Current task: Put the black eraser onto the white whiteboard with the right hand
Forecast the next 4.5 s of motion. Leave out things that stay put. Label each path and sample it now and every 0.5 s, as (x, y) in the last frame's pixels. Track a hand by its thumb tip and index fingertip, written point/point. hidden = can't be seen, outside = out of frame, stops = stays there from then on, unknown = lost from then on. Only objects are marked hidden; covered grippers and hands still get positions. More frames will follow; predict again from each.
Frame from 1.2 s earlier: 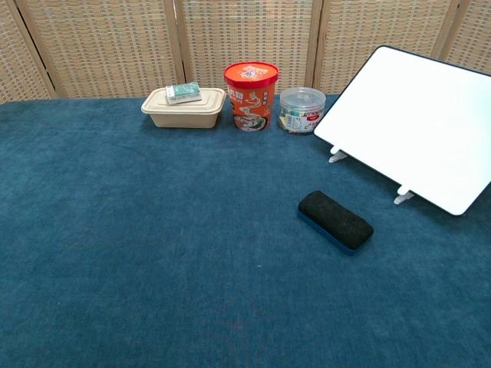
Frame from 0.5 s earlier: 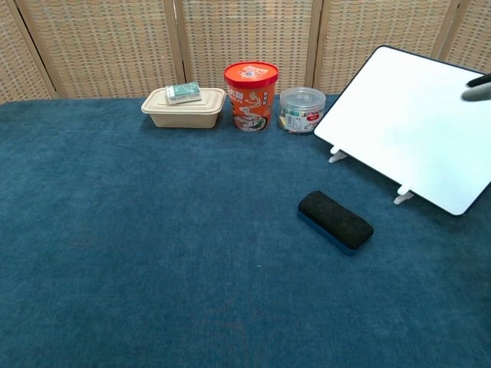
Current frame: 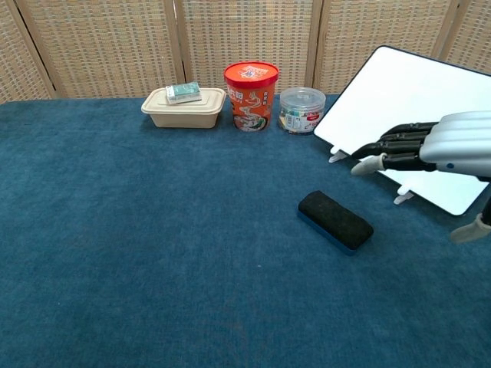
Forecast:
black eraser with blue base: (335, 222) (335, 222) (335, 222) (332, 223) (331, 195) (379, 133) (436, 112) (457, 120) stops
right robot hand: (453, 238)/(352, 172) (395, 245)/(311, 188) (367, 251)/(290, 199) (355, 253)/(292, 209) (350, 228)/(295, 184) (395, 167)/(341, 121) (450, 146)/(396, 103) (471, 154)/(408, 104) (470, 150)/(403, 89) outside

